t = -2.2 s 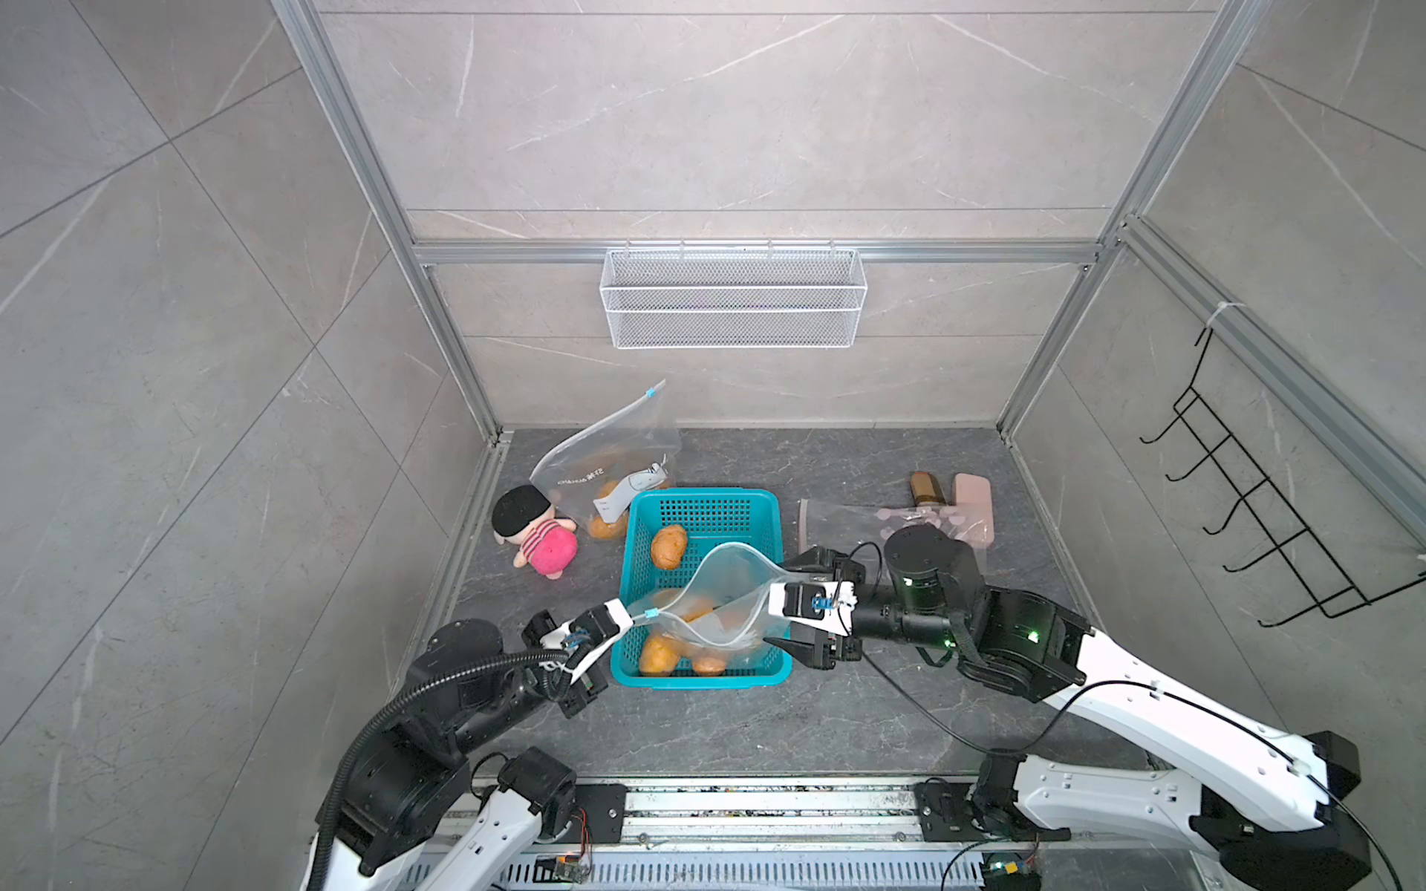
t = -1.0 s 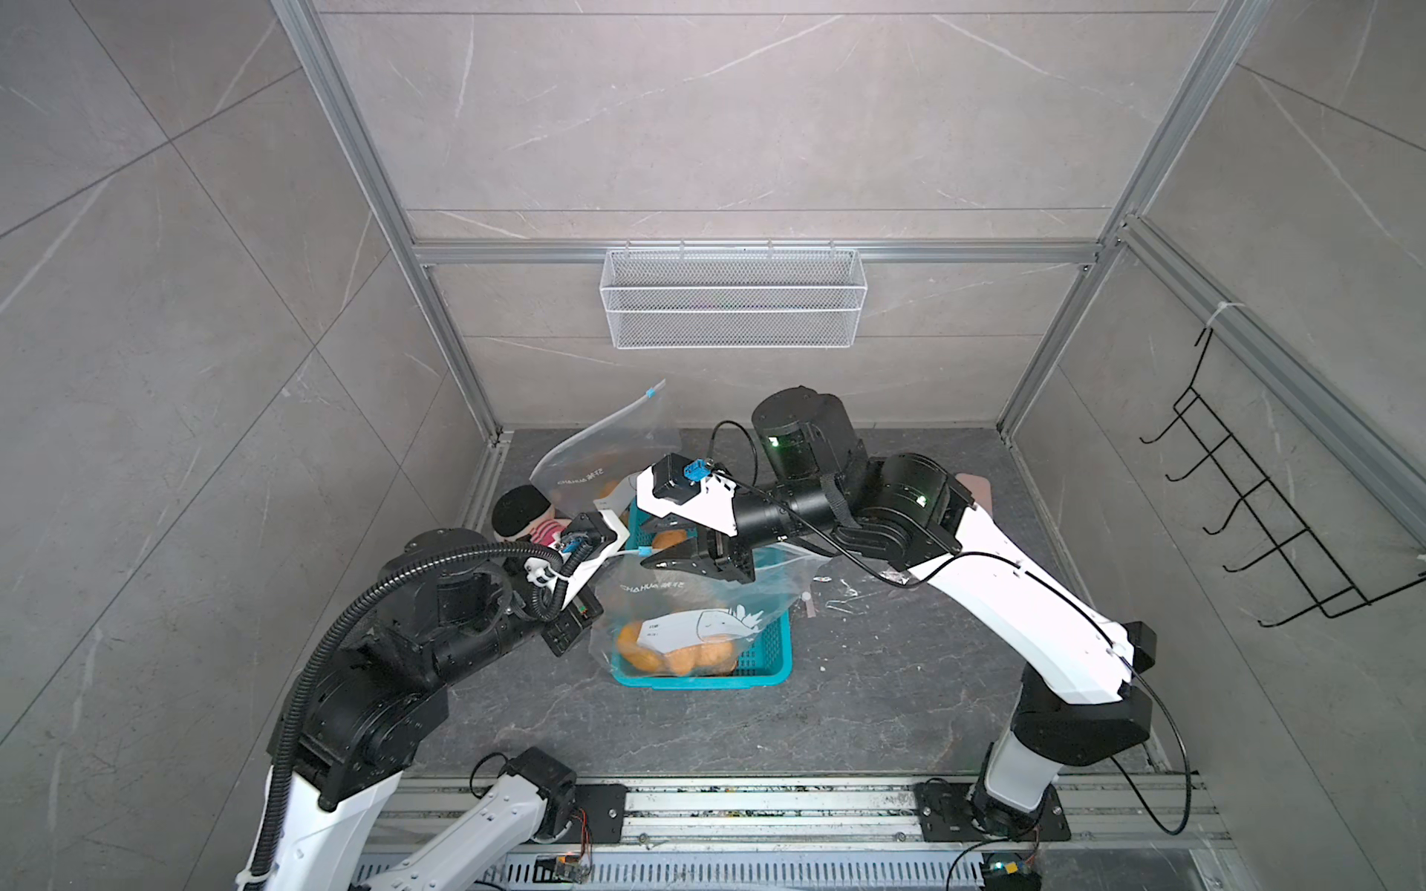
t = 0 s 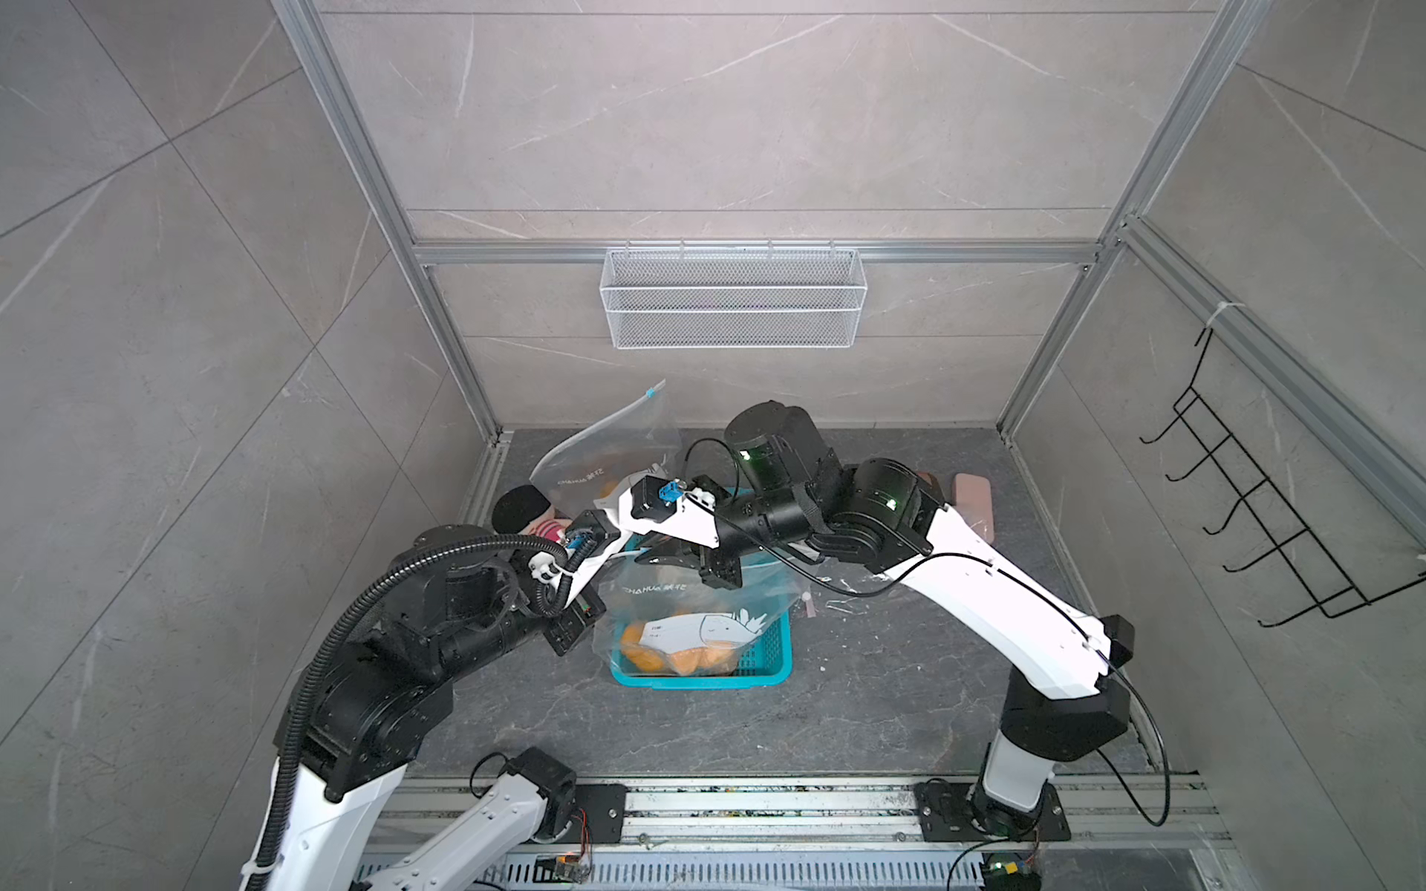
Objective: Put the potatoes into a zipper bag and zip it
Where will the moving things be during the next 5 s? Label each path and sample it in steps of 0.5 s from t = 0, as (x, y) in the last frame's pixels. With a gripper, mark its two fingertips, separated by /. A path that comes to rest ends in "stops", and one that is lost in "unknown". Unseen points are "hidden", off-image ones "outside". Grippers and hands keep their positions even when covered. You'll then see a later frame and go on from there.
robot's left gripper: (622, 559)/(623, 560) (623, 560)/(623, 561) (626, 563)/(627, 564) (610, 568)/(611, 568) (604, 567)/(604, 568) (595, 565)/(596, 566) stops
robot's right gripper: (638, 561)/(638, 552) (646, 562)/(646, 554) (654, 570)/(654, 562) (675, 577)/(675, 569) (690, 577)/(689, 569) (709, 576)/(709, 568) (733, 580)/(733, 572) (754, 582)/(754, 574) (779, 588)/(779, 580) (789, 592)/(790, 584) (791, 591)/(792, 583)

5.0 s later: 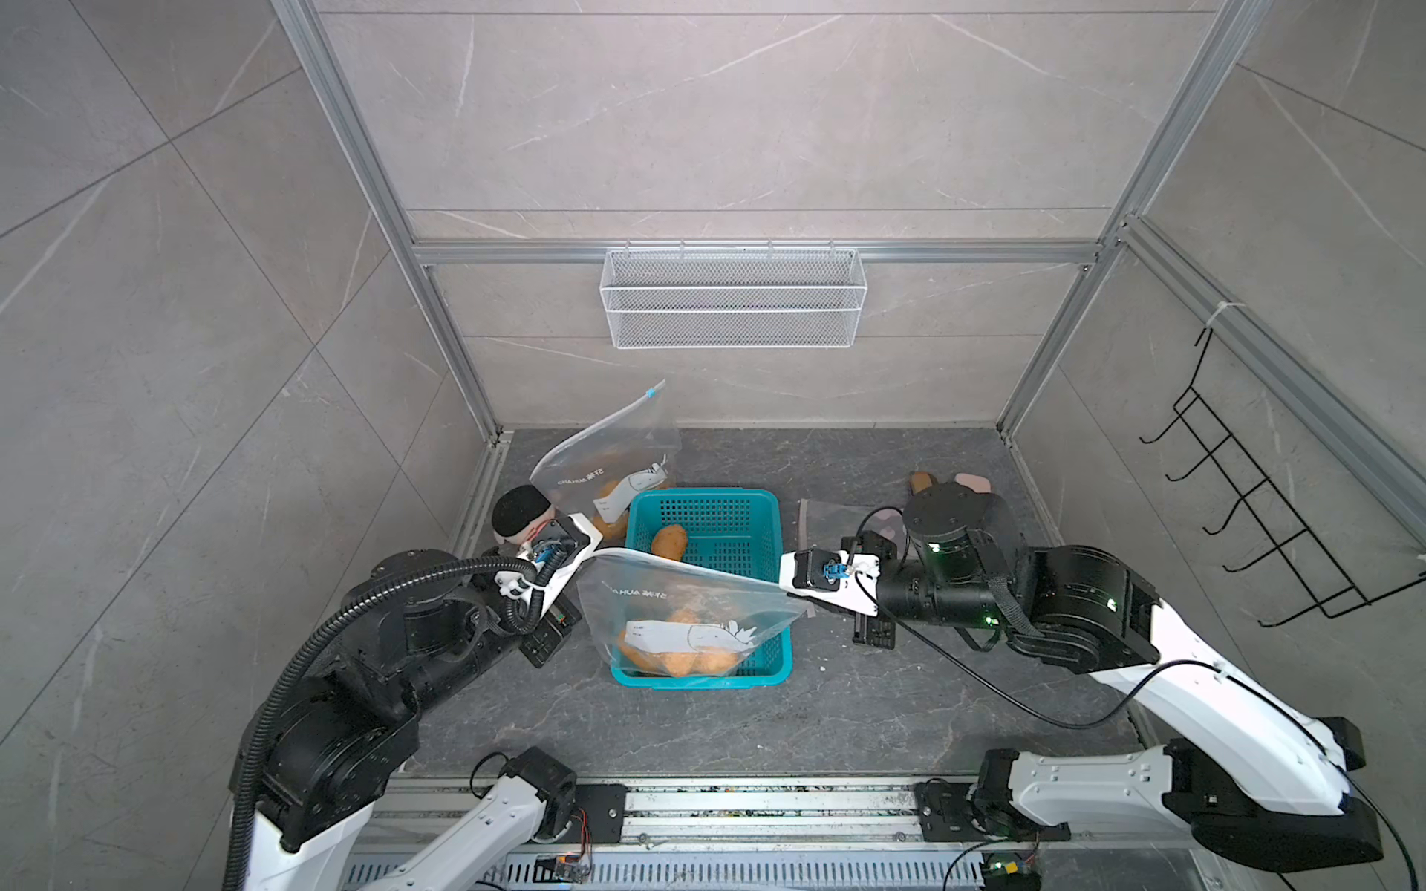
clear zipper bag with white label and several potatoes: (686, 617) (693, 615) (696, 618) (700, 622) (702, 624) (694, 612) (624, 528) (515, 439) (504, 454) (475, 457) (473, 448)
robot's left gripper: (588, 558)/(589, 558) (600, 549)/(639, 624) (604, 521)/(636, 588) (604, 549)/(618, 577) (620, 566)/(628, 582) (625, 569)/(625, 570) (536, 454)/(537, 454) (406, 350)/(407, 350) (368, 373)/(369, 374) (369, 398)/(370, 398) (347, 373)/(348, 373)
robot's right gripper: (791, 591)/(792, 583) (774, 584)/(775, 577) (772, 599)/(772, 591) (788, 606)/(788, 598) (788, 607)/(788, 599) (788, 607)/(788, 599) (790, 590)/(812, 522) (777, 617)/(797, 557) (773, 642)/(792, 587) stops

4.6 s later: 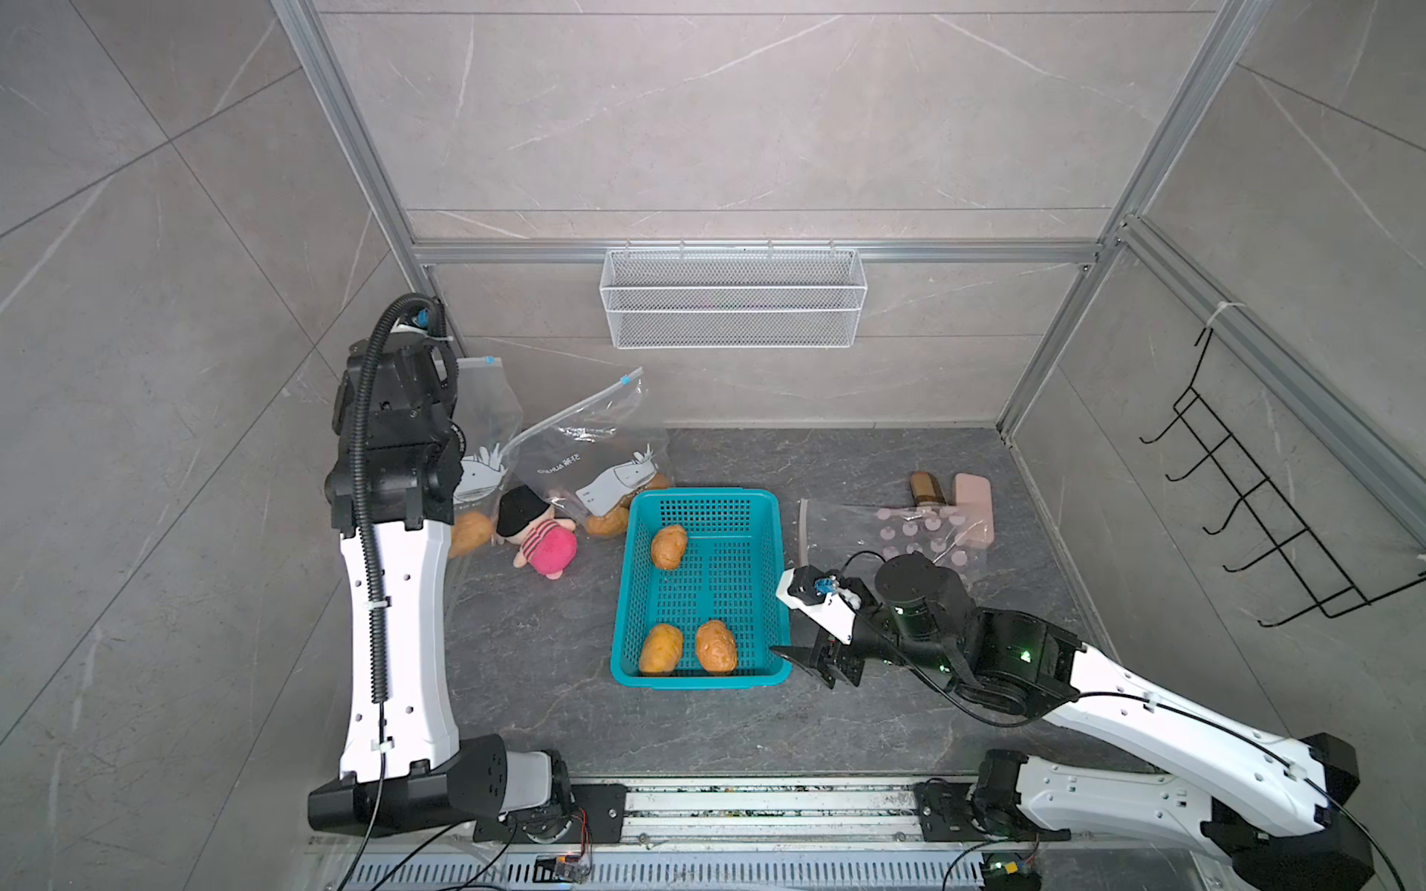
clear zipper bag with white label and several potatoes: (468, 457) (475, 446) (491, 356) (546, 372) (586, 418) (582, 442) stops
robot's left gripper: (373, 387)/(374, 388) (349, 362)/(350, 362) (390, 251)/(391, 251) (462, 250)/(463, 251) (544, 347)/(544, 347) (536, 382)/(536, 382) (494, 372)/(554, 383) (439, 371)/(523, 375) (563, 574)/(608, 569) (568, 596)/(611, 591) (561, 596)/(606, 589)
robot's right gripper: (771, 648)/(790, 595) (772, 650)/(791, 598) (770, 652)/(789, 601) (770, 650)/(790, 599) (771, 650)/(791, 599) (773, 649)/(793, 599) (773, 647)/(794, 597) (771, 624)/(803, 579) (800, 577)/(844, 560) (795, 550)/(833, 545) (789, 536)/(820, 534)

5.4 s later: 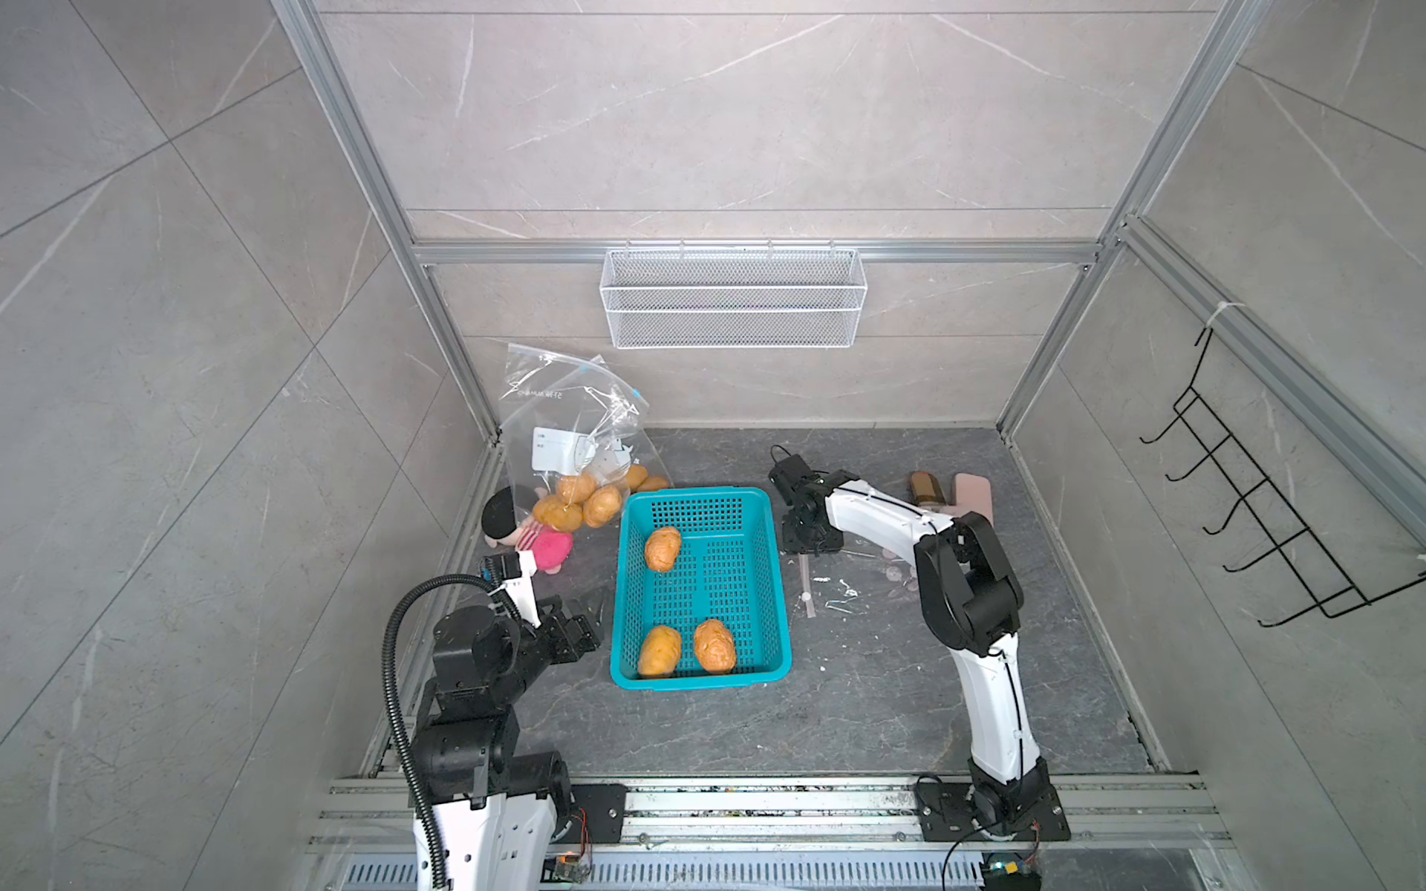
pink-dotted zipper bag: (882, 559) (882, 559) (886, 559) (894, 559) (890, 545) (887, 544) (887, 544) (889, 548) (818, 532) (517, 453) (537, 511)
robot's left gripper: (563, 599)/(606, 591) (563, 599)/(606, 591) (565, 599)/(608, 591) (567, 600)/(610, 592) (581, 596)/(619, 590) (718, 553)/(750, 559) (787, 553)/(819, 560) (802, 537)/(825, 541) (803, 536)/(803, 536) (474, 460)/(475, 460) (553, 523)/(553, 523)
robot's right gripper: (797, 546)/(822, 545) (803, 546)/(818, 545) (809, 547)/(818, 547) (823, 548)/(824, 548) (825, 514)/(827, 514) (824, 522)/(824, 522) (826, 522)/(827, 523) (829, 528)/(830, 528) (821, 534)/(840, 538) (835, 525)/(861, 526) (822, 547)/(850, 550)

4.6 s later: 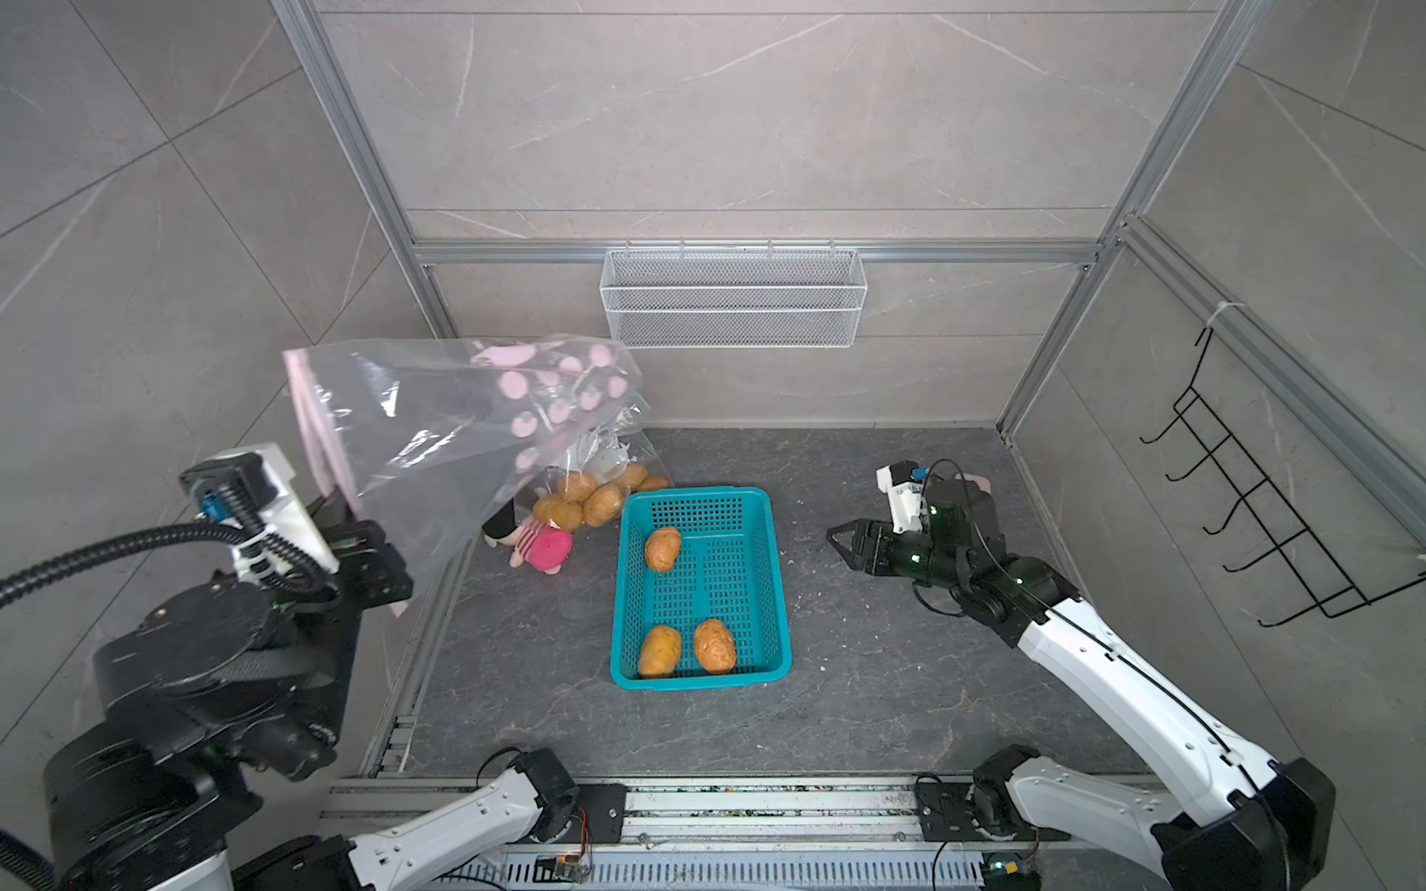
pink-dotted zipper bag: (457, 437) (557, 530) (561, 590) (573, 585) (579, 584) (579, 584) (573, 588) stops
robot's left gripper: (367, 487)/(369, 486) (580, 539)/(580, 540) (625, 577)/(626, 577) (637, 579)/(638, 580) (641, 579)/(641, 579) (616, 567)/(617, 568) (596, 567)/(597, 568) (595, 575)/(596, 575) stops
robot's right gripper: (828, 534)/(855, 536) (822, 549)/(850, 552) (766, 574)/(790, 574) (664, 573)/(689, 570) (640, 563)/(667, 562) (647, 572)/(675, 570) (635, 582)/(667, 577) (641, 566)/(677, 548) (664, 537)/(699, 538) (645, 549)/(679, 554) (640, 552)/(673, 558)

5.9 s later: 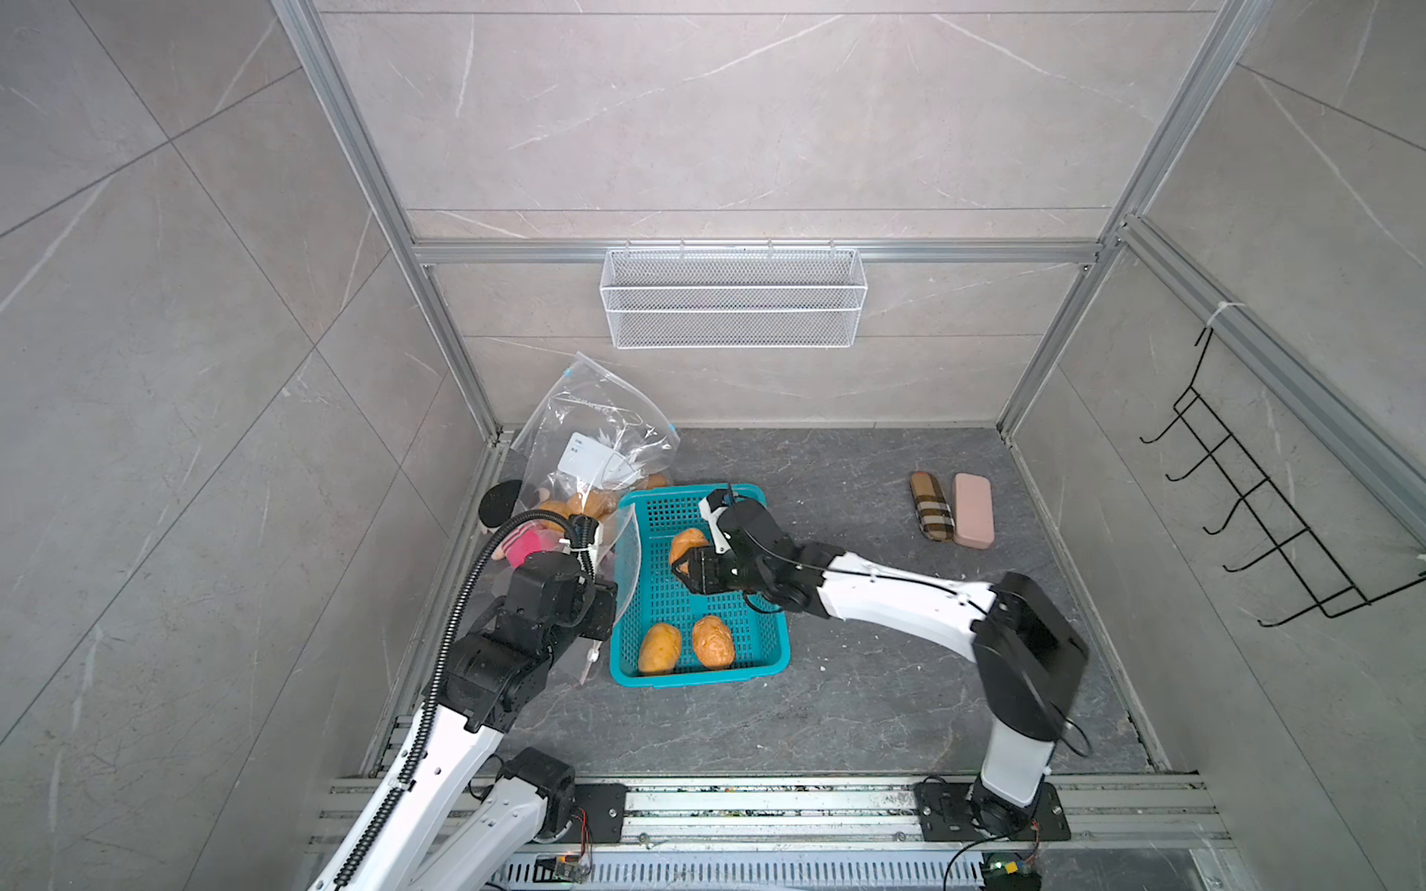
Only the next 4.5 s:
oval potato: (686, 552) (646, 570) (636, 572) (631, 566) hidden hidden hidden hidden hidden hidden
robot's right gripper: (674, 568)/(699, 565) (634, 594)/(656, 579) (617, 595)/(640, 581) (616, 595)/(643, 581) (614, 585)/(650, 571) (629, 587)/(664, 572) (693, 573)/(732, 553) (689, 616)/(725, 597) (685, 632)/(721, 613) (696, 643)/(730, 624)

